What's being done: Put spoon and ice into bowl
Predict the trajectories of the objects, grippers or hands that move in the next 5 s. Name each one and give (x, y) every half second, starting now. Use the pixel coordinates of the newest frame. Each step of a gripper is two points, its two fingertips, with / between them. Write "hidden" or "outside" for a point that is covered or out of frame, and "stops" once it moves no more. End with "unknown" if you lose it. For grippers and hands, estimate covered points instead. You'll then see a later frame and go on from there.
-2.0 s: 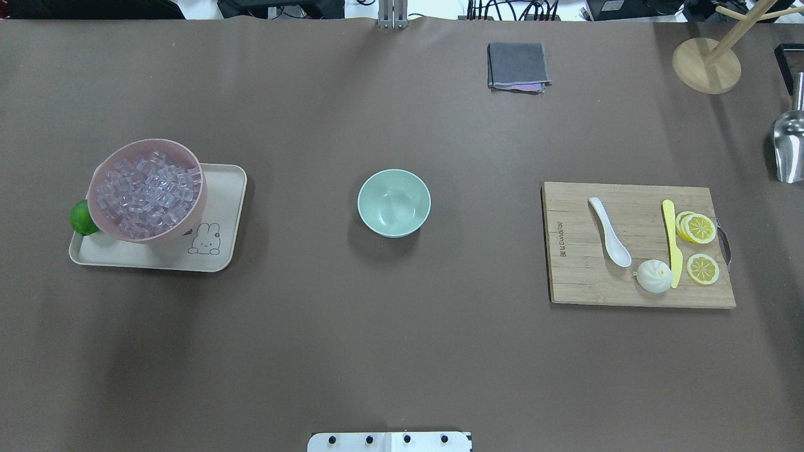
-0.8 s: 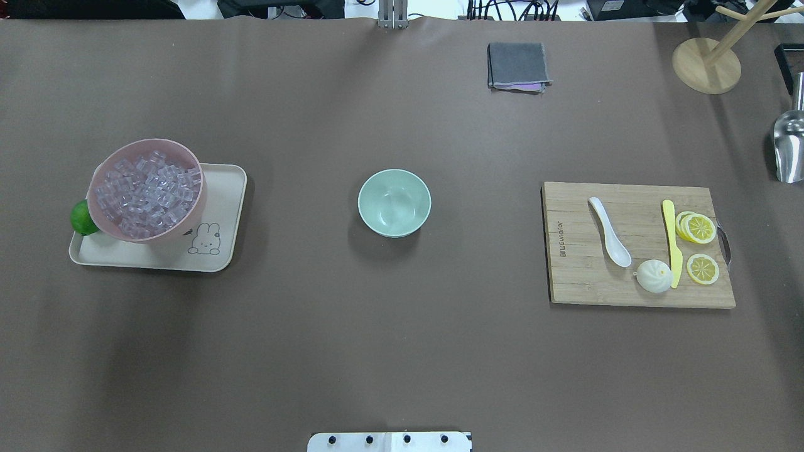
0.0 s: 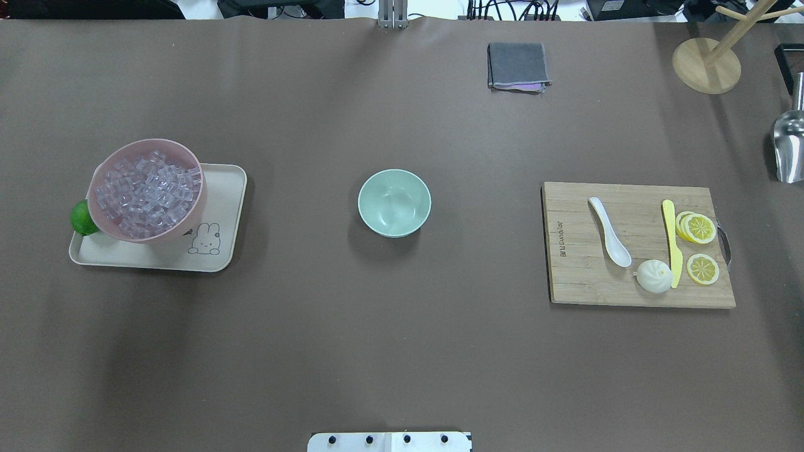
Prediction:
robot's left gripper: outside outside outside outside outside/(9, 142) (50, 145)/(97, 135) (115, 163)/(163, 149) (137, 188)/(180, 179) (150, 209)/(187, 202) (153, 215)/(186, 209) (155, 215)/(188, 210)
robot's right gripper: outside outside outside outside (792, 161)/outside (751, 151)/(796, 148) (731, 154)/(777, 153) (714, 157)/(759, 156) stops

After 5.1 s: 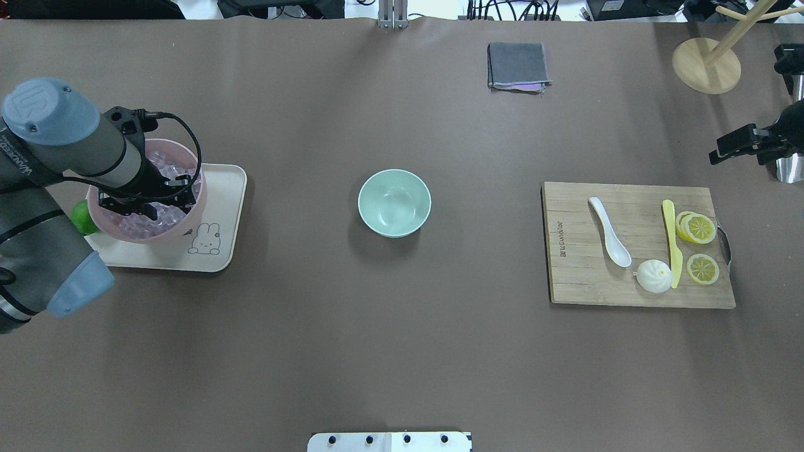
clear ice cube: (165, 212) (165, 212) (175, 210) (175, 205) (166, 193) (186, 170) (235, 159) (282, 163) (312, 169) (337, 175) (366, 189)
robot's left gripper: (155, 216)/(187, 210) (160, 216)/(185, 212) (171, 213)/(185, 211) (173, 208)/(187, 206) (158, 193)/(171, 192) (173, 169)/(187, 168) (226, 159)/(239, 157) (280, 167)/(293, 165) (314, 169)/(326, 166) (333, 178)/(346, 175) (357, 190)/(370, 187)
robot's right gripper: (713, 160)/(759, 160) (714, 160)/(759, 160) (707, 160)/(752, 160) (687, 157)/(732, 157) (636, 162)/(680, 162) (602, 181)/(643, 180) (590, 200)/(626, 198) (590, 210)/(617, 208) (593, 218)/(618, 215) (600, 224)/(607, 223) (594, 226)/(601, 226)

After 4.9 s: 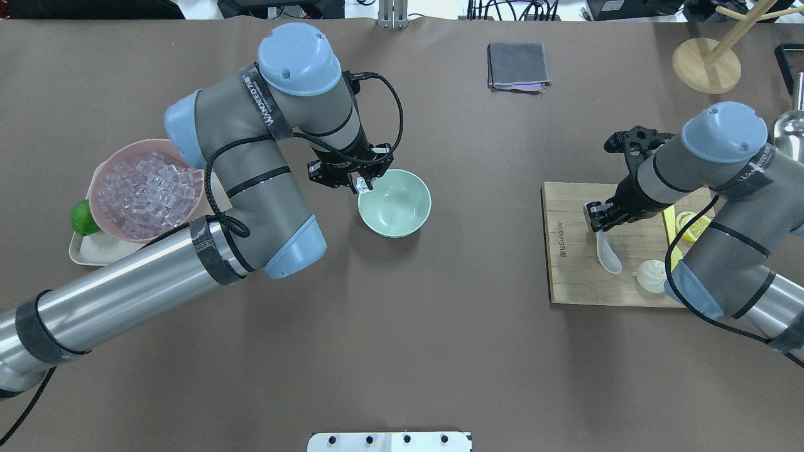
white spoon: (605, 242) (593, 228) (558, 214) (474, 199) (409, 188) (402, 199) stops
clear ice cube: (363, 186) (382, 206) (395, 217) (393, 207) stops
robot's left gripper: (354, 188)/(366, 185) (374, 194)/(380, 193) (318, 189)/(357, 181) (208, 178)/(256, 172) (174, 172)/(222, 167) (171, 170)/(219, 165) (119, 154)/(168, 150) outside/(34, 171) outside outside outside
robot's right gripper: (595, 226)/(602, 226) (587, 211)/(594, 210) (535, 183)/(543, 183) (459, 171)/(466, 174) (408, 160)/(415, 163) (410, 167)/(432, 175) (516, 157)/(561, 169) (664, 155)/(709, 156) (801, 161)/outside outside outside

